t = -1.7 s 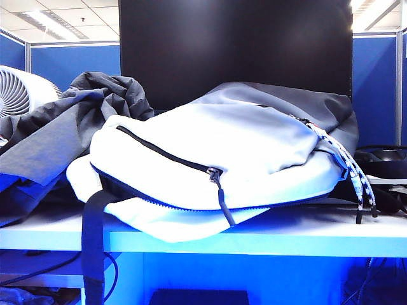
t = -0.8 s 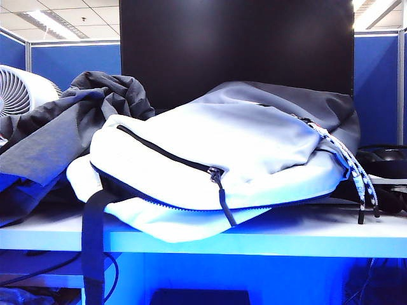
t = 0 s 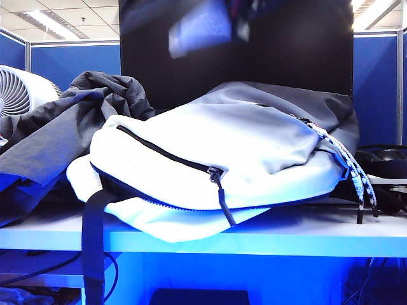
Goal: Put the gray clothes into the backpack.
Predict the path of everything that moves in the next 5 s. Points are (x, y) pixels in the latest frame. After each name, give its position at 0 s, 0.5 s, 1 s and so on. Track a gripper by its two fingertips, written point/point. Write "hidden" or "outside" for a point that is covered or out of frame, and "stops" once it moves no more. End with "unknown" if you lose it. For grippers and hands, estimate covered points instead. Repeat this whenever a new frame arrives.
white and gray backpack: (216, 158) (216, 159) (216, 158) (214, 155) (213, 143) (214, 132) (215, 128) (216, 127) (217, 127) (218, 127) (222, 126)
gray clothes: (69, 143) (69, 143) (69, 143) (69, 143) (69, 143) (69, 143) (68, 145) (65, 142) (61, 98) (67, 81) (104, 128)
left gripper: outside outside outside outside outside outside (60, 71)/(85, 62) (105, 124)/(118, 116) outside outside (181, 67)/(188, 64)
right gripper: (122, 32)/(172, 54) (126, 143)/(146, 133) (135, 170)/(143, 155) (145, 131)/(150, 126) (175, 62)/(180, 58) (207, 9)/(212, 4) outside outside outside outside outside

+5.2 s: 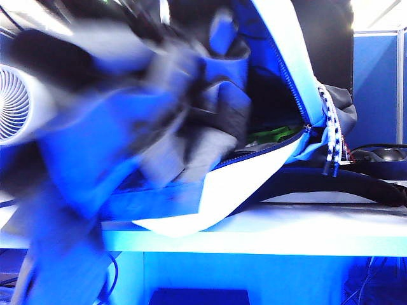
white and gray backpack: (225, 125) (240, 119) (246, 119) (229, 123) (209, 126) (199, 128) stops
gray clothes: (118, 143) (149, 140) (152, 144) (138, 161) (125, 174) (119, 178) (124, 177) (131, 169) stops
left gripper: (181, 67)/(188, 64) (245, 83)/(249, 79) (242, 85)/(247, 82) (210, 68)/(215, 65) (181, 54)/(186, 50) (172, 69)/(183, 56) (151, 82)/(176, 45) (126, 63)/(146, 7) (111, 13)/(135, 10) outside outside
right gripper: outside outside outside outside outside outside (205, 6)/(210, 2) (209, 8)/(214, 4) (209, 7)/(214, 3) (214, 5)/(219, 1) outside

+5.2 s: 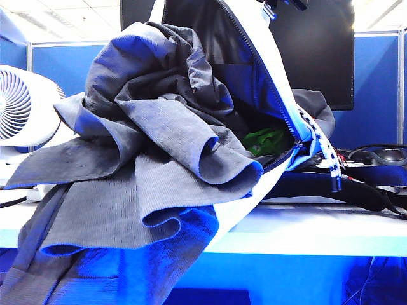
white and gray backpack: (198, 127) (199, 126) (199, 125) (202, 127) (209, 127) (220, 124) (245, 121) (247, 121) (247, 121) (246, 123) (246, 129)
gray clothes: (132, 166) (132, 164) (132, 164) (148, 167) (163, 151) (199, 133) (231, 128) (233, 123) (232, 122) (231, 126) (229, 130)
left gripper: outside (37, 157)/(69, 124) (75, 173)/(127, 164) (124, 210)/(149, 204) (185, 144)/(192, 139) (237, 120)/(243, 114) (268, 112)/(272, 106) (250, 93)/(264, 80) (217, 86)/(244, 68) (192, 86)/(226, 71) outside

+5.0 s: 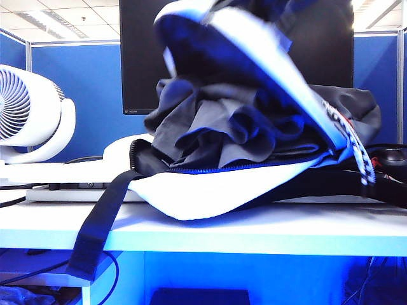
white and gray backpack: (245, 129) (247, 145) (247, 148) stops
gray clothes: (229, 130) (228, 139) (228, 141) hidden hidden hidden hidden hidden hidden hidden hidden
right gripper: (202, 23)/(207, 18) (187, 70)/(188, 61) (187, 70)/(186, 57) (184, 103)/(189, 99) outside outside outside outside outside outside outside

